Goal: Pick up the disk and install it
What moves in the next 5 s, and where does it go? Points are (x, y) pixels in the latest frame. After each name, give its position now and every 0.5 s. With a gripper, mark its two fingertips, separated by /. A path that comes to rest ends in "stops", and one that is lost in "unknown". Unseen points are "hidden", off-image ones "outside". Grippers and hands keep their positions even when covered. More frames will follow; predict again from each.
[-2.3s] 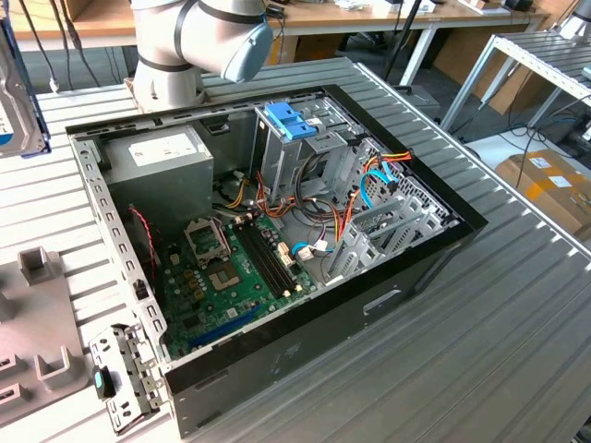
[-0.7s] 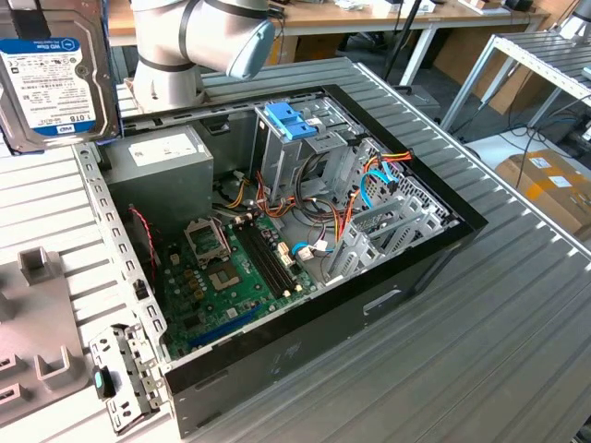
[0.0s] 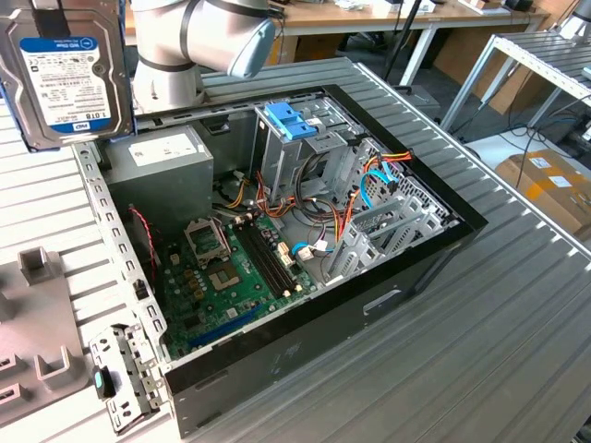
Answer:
hard disk in blue caddy: (63, 74) (77, 73) (90, 71) (105, 70) (121, 69) (135, 68) (147, 66) (159, 65) (171, 64) (185, 62) (199, 61)
gripper: (49, 24)/(53, 38) (63, 23)/(69, 37) (81, 22)/(87, 36) (97, 21)/(103, 34) (113, 20)/(120, 33) (128, 19)/(135, 32) (144, 18)/(151, 31) (156, 18)/(164, 30) (165, 17)/(173, 30) (178, 17)/(187, 29) (195, 16)/(204, 27)

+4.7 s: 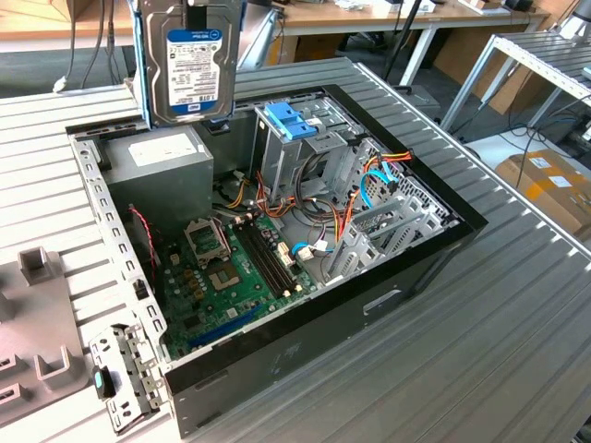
hard disk in blue caddy: (190, 62) (205, 61) (220, 59) (235, 57) (253, 55) (271, 53) (289, 51) (308, 49) (316, 48) (322, 49) (328, 54)
gripper: (186, 16)/(195, 28) (199, 15)/(208, 27) (215, 15)/(224, 26) (232, 14)/(242, 25) (257, 13)/(267, 24) (278, 12)/(288, 22) (293, 11)/(304, 21) (315, 10)/(325, 20) (324, 10)/(335, 19) (328, 10)/(339, 19) (332, 12)/(342, 21)

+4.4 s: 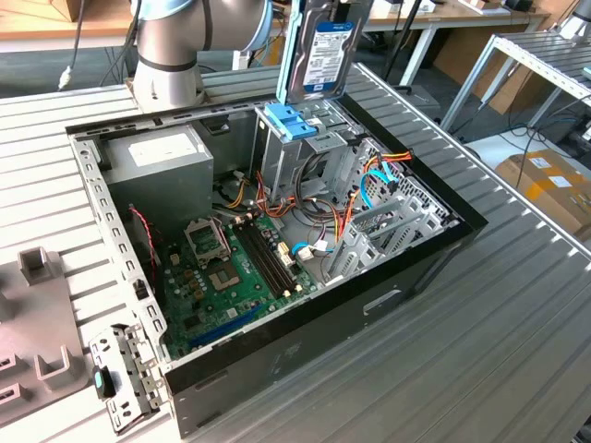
hard disk in blue caddy: (320, 48) (327, 53) (333, 58) (340, 63) (349, 70) (360, 79) (371, 87) (372, 87) (376, 90) (380, 94) (385, 98)
gripper: (327, 10)/(337, 19) (330, 11)/(341, 20) (336, 16)/(347, 26) (346, 25)/(358, 35) (359, 35)/(372, 46) (370, 44)/(383, 55) (379, 51)/(392, 63) (381, 50)/(394, 62) (382, 49)/(395, 61) (383, 50)/(397, 62) (388, 54)/(402, 66)

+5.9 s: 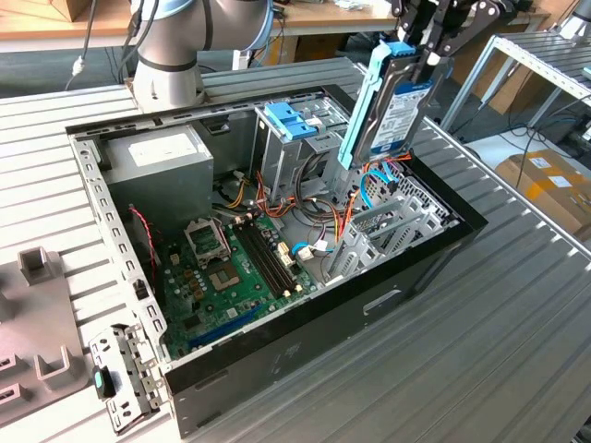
hard disk in blue caddy: (393, 105) (403, 114) (411, 122) (409, 123) (407, 124) (403, 125) (396, 126) (400, 127) (405, 129) stops
gripper: (404, 66)/(419, 79) (413, 74)/(429, 87) (425, 83)/(441, 97) (425, 83)/(442, 97) (423, 84)/(439, 98) (414, 86)/(431, 101) (413, 86)/(430, 101) (418, 86)/(434, 100) (423, 88)/(440, 102) (426, 90)/(443, 104) (427, 91)/(444, 106)

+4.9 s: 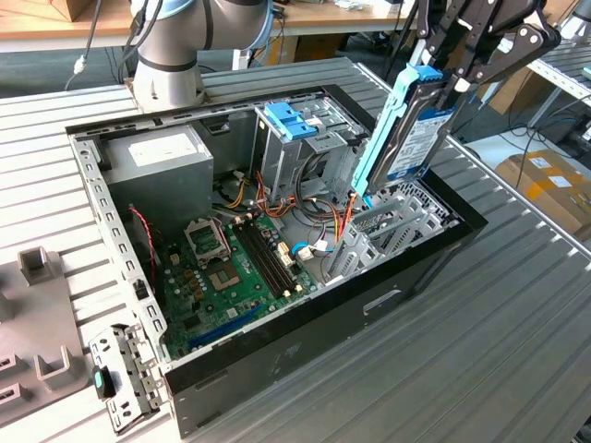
hard disk in blue caddy: (408, 129) (410, 133) (410, 134) (414, 141) (418, 147) (420, 151) (419, 153) (416, 157) (414, 161) stops
gripper: (426, 91)/(443, 105) (428, 93)/(445, 108) (428, 93)/(445, 108) (432, 100)/(449, 115) (439, 109)/(456, 124) (438, 112)/(455, 127) (437, 114)/(454, 129) (434, 118)/(451, 134) (431, 124)/(447, 139) stops

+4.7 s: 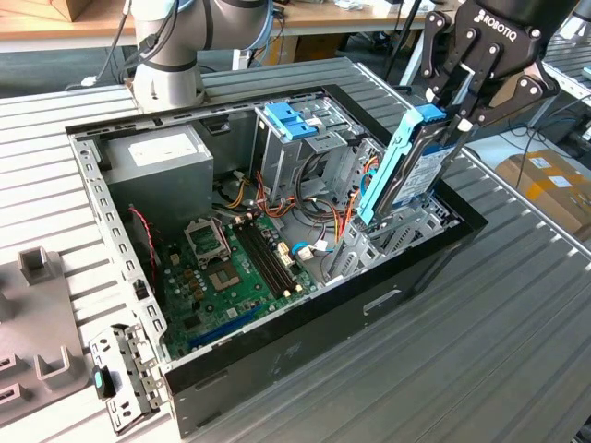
hard disk in blue caddy: (413, 163) (412, 165) (412, 166) (411, 167) (411, 168) (410, 169) (410, 170) (409, 171) (408, 173) stops
gripper: (430, 125)/(446, 140) (430, 126)/(446, 141) (429, 128)/(445, 143) (428, 128)/(444, 143) (428, 130)/(444, 145) (428, 131)/(443, 146) (426, 133)/(442, 148) (426, 133)/(442, 148) (425, 135)/(440, 150) (425, 136)/(440, 151) (422, 140)/(437, 155)

